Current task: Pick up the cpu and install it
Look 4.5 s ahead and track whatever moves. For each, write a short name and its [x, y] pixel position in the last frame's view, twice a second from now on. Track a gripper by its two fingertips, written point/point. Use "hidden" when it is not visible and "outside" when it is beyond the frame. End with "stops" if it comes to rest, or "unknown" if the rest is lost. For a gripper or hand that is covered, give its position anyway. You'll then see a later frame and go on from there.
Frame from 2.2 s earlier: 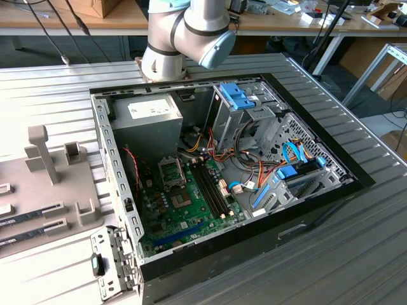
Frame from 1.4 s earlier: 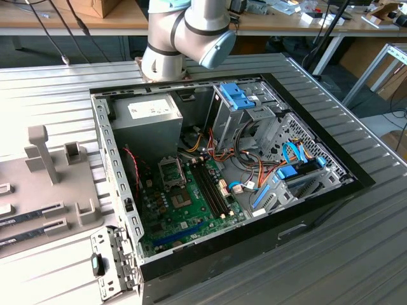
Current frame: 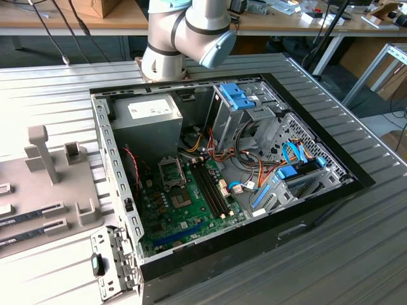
gripper: outside outside outside outside outside outside outside [2, 95]/outside [7, 95]/outside [11, 95]/outside

